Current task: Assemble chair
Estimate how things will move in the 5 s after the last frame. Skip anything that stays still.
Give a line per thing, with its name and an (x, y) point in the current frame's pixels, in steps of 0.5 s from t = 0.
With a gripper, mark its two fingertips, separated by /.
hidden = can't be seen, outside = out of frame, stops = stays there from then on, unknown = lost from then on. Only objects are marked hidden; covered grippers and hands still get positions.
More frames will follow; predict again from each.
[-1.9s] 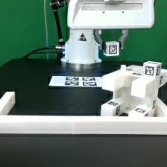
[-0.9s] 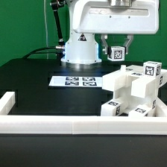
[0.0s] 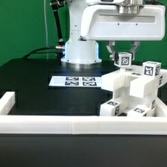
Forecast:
white cube nut with markers: (124, 60) (122, 62) (120, 64) (120, 64) (120, 64) (120, 64) (120, 64) (122, 64) (124, 64) (126, 64) (127, 64)
gripper: (117, 60)/(128, 60) (116, 62)/(127, 62) (113, 64)/(124, 64) (113, 64)/(124, 64) (113, 64)/(124, 64) (113, 64)/(125, 64) (114, 64)/(126, 65) (121, 64)/(130, 65) (124, 64)/(130, 65) (117, 63)/(138, 65) (115, 63)/(142, 64)

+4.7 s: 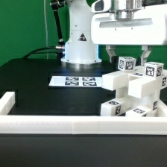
white cube nut with markers: (127, 64) (127, 64) (127, 64) (126, 64) (126, 64) (128, 64) (130, 64) (132, 64) (133, 65) stops
white chair assembly: (139, 93) (139, 93) (139, 93) (138, 93) (139, 93) (140, 93) (141, 93) stops
gripper: (116, 63)/(140, 65) (114, 63)/(142, 64) (115, 64)/(137, 64) (120, 64)/(132, 64) (121, 64)/(133, 65) (122, 64)/(131, 65) (126, 64)/(132, 65) (128, 64)/(135, 66) (125, 61)/(148, 63) (122, 62)/(149, 63) (120, 64)/(148, 65)

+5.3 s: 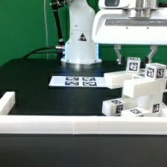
white cube nut with markers: (134, 65) (134, 65) (136, 65) (139, 65) (142, 66) (143, 66) (144, 66) (144, 66) (144, 66) (143, 66) (143, 66)
white chair assembly: (142, 93) (142, 93) (144, 93) (146, 94) (147, 94) stops
gripper: (126, 64)/(143, 64) (128, 64)/(141, 64) (130, 64)/(142, 65) (132, 64)/(142, 65) (137, 64)/(142, 65) (140, 64)/(142, 65) (138, 63)/(151, 65) (136, 65)/(159, 65) (132, 64)/(160, 64) (131, 65)/(155, 64) (137, 65)/(149, 65)

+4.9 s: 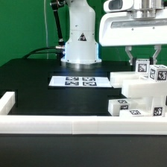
white cube nut with markers: (142, 66) (144, 66) (145, 66) (147, 66) (149, 66) (149, 66) (149, 66) (149, 66) (150, 66) (149, 66) (149, 67)
gripper: (137, 65)/(149, 65) (139, 64)/(150, 64) (141, 64)/(150, 65) (148, 64)/(152, 65) (146, 64)/(156, 65) (142, 65)/(162, 66) (137, 65)/(164, 65) (137, 65)/(165, 65) (145, 65)/(157, 65) (145, 65)/(157, 65) (146, 65)/(156, 65)

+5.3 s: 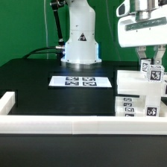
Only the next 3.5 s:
white chair assembly: (148, 94) (148, 93) (148, 93) (148, 93) (148, 93) (147, 93) (144, 93) (140, 92)
gripper: (146, 65)/(155, 66) (148, 65)/(153, 66) (145, 64)/(163, 64) (142, 64)/outside (141, 64)/outside (137, 65)/(163, 65) (144, 65)/(156, 65) (144, 64)/(156, 65)

